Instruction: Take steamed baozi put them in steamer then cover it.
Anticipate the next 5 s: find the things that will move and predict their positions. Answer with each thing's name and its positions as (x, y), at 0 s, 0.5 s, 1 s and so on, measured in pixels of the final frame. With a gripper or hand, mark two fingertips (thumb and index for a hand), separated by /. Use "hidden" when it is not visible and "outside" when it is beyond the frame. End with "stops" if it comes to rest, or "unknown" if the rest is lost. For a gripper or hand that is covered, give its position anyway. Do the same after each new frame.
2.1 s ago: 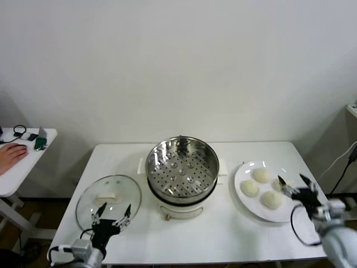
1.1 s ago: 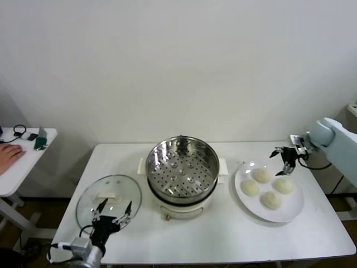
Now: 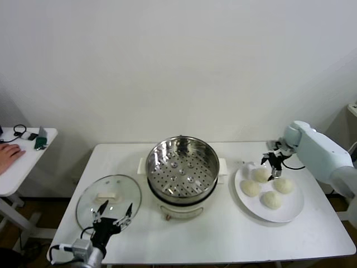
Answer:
white baozi: (262, 175) (258, 164) (254, 153) (223, 144) (195, 149) (185, 155) (182, 155) stops
robot's right gripper: (264, 167)/(270, 183) (263, 168)/(268, 182) (257, 151)/(265, 165) (208, 129)/(223, 140) (186, 149)/(203, 153) (178, 151)/(194, 156) (186, 139)/(204, 150) (245, 143)/(255, 162) (258, 174)/(263, 193) (254, 179)/(257, 196) (253, 180)/(255, 191)

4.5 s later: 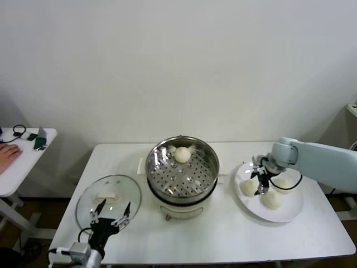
white baozi: (250, 188) (249, 187) (222, 179) (195, 171) (168, 164) (165, 169) stops
human hand: (0, 148)/(7, 145) (0, 147)/(9, 144) (0, 147)/(11, 144) (1, 147)/(13, 143) stops
robot's right gripper: (254, 179)/(257, 196) (253, 180)/(255, 191) (242, 141)/(245, 152) (189, 139)/(193, 151) (170, 158)/(174, 169) (166, 160)/(172, 177) (213, 137)/(222, 157) (269, 169)/(278, 190) (277, 188)/(284, 209) (274, 190)/(279, 209) (268, 190)/(272, 204)

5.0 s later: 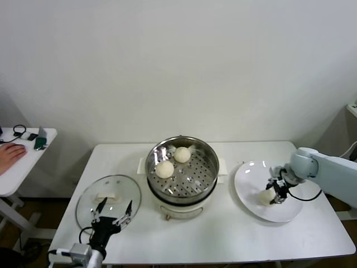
white baozi: (267, 198) (250, 155) (206, 153) (187, 180) (185, 187) stops
white baozi: hidden (283, 185) (283, 185) (283, 185) (283, 185) (283, 185) (283, 185) (283, 185) (283, 185) (269, 170) (247, 144)
robot's left gripper: (108, 196)/(132, 199) (108, 195)/(132, 199) (105, 194)/(130, 197) (101, 195)/(126, 197) (101, 194)/(126, 196) (102, 193)/(127, 195) (102, 193)/(126, 195) (99, 196)/(124, 199) (97, 197)/(122, 199) (97, 197)/(122, 199) (101, 194)/(125, 197)
robot's right gripper: (268, 190)/(272, 204) (249, 147)/(258, 160) (194, 145)/(210, 153) (180, 180)/(196, 183) (176, 185)/(197, 188) (213, 144)/(234, 156) (280, 152)/(292, 172) (292, 171)/(299, 190) (287, 177)/(293, 194) (285, 178)/(289, 191) (264, 136)/(268, 149)

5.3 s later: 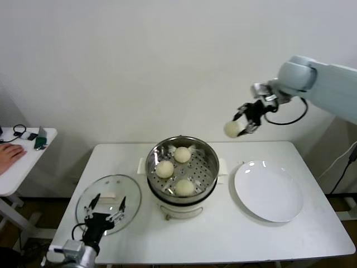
white baozi: (233, 129) (216, 151) (201, 168) stops
robot's left gripper: (101, 192)/(126, 195) (99, 192)/(124, 194) (100, 192)/(125, 194) (101, 189)/(126, 191) (102, 186)/(127, 189) (101, 183)/(125, 186) (94, 181)/(120, 186) (82, 180)/(104, 190) (96, 188)/(105, 200) (99, 187)/(105, 199) (100, 181)/(105, 193)
robot's right gripper: (233, 125)/(238, 139) (207, 151)/(213, 165) (203, 162)/(208, 177) (202, 142)/(207, 161) (219, 104)/(212, 123) (256, 101)/(239, 114) (279, 163)/(259, 169) (285, 207)/(264, 207) (283, 213)/(261, 212) (283, 217)/(261, 215) (283, 220)/(261, 218)

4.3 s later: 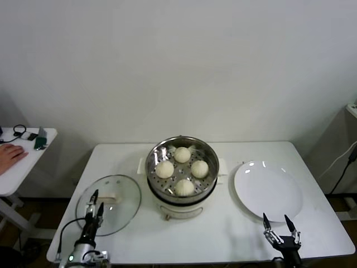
glass lid with white handle: (109, 205) (107, 204) (105, 203) (103, 202) (113, 178) (122, 154) (167, 162) (184, 166) stops
robot's left gripper: (99, 189)/(105, 201) (100, 181)/(106, 193) (102, 184)/(105, 192) (100, 186)/(101, 187) (82, 158)/(83, 159) (104, 135)/(105, 136) (156, 140)/(157, 141) (179, 143)/(179, 145) (178, 144)/(178, 145) (177, 147)/(178, 148) (177, 143)/(180, 153)
robot's right gripper: (283, 216)/(261, 214) (283, 219)/(262, 217) (283, 220)/(261, 218) (283, 218)/(261, 216) (286, 216)/(263, 214) (282, 211)/(259, 210) (282, 208)/(259, 207) (284, 210)/(261, 209) (288, 210)/(265, 208) (289, 211)/(266, 209) (290, 213)/(267, 210)

